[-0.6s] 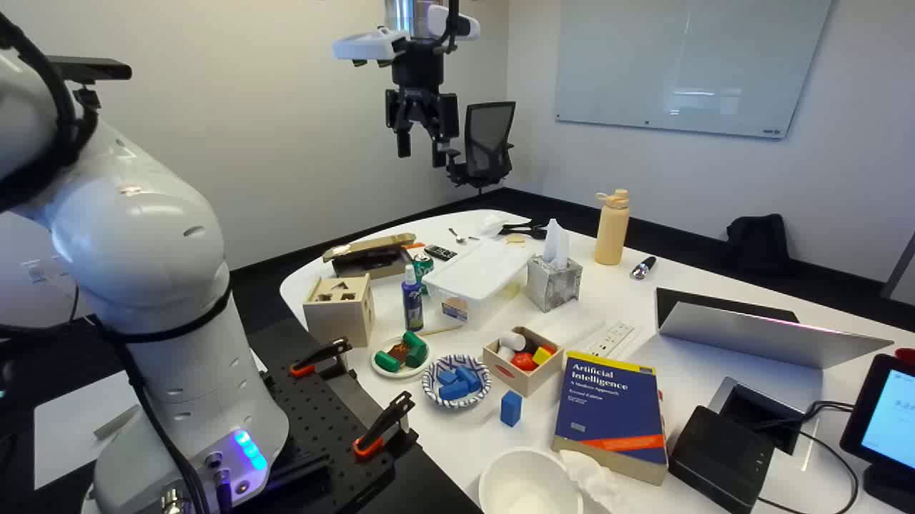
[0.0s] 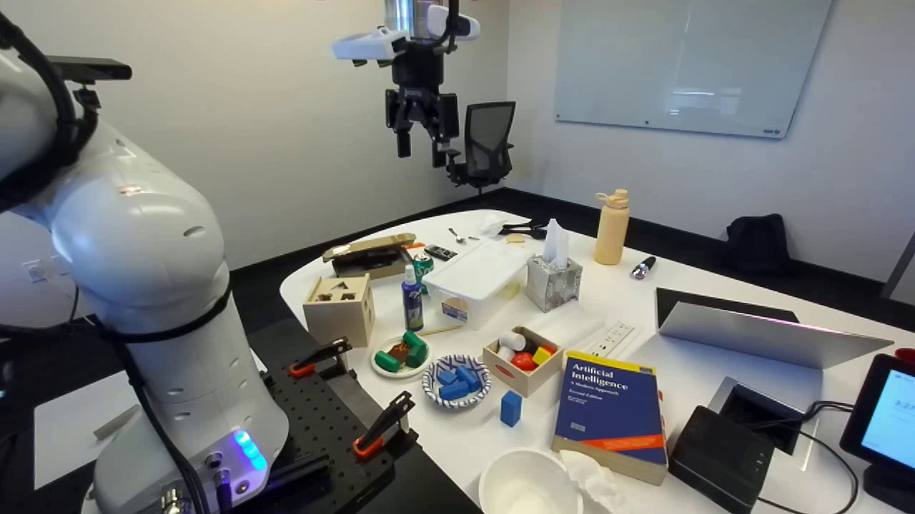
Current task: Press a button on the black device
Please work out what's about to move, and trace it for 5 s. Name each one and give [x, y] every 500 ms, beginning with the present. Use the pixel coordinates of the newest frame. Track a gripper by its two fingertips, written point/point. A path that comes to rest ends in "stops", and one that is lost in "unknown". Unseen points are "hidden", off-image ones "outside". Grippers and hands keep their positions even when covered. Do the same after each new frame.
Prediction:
gripper: [440, 166]/[407, 157] [443, 167]/[410, 157] [524, 193]/[494, 176] [607, 261]/[583, 236] [672, 323]/[654, 293] [689, 382]/[681, 358] [694, 399]/[693, 396] [696, 412]/[696, 411] [688, 425]/[688, 424] stops

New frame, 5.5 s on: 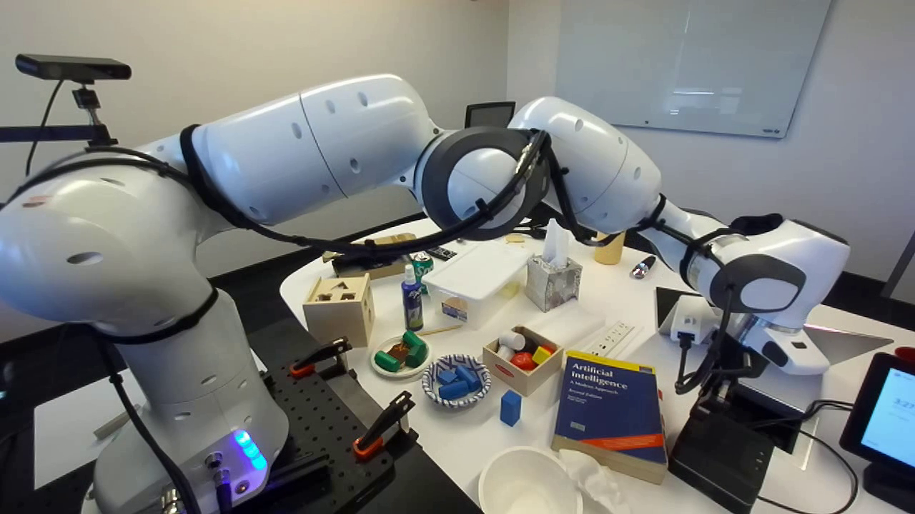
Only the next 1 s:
gripper: [696, 418]/[696, 418] [718, 351]/[718, 340] [677, 299]/[677, 276]

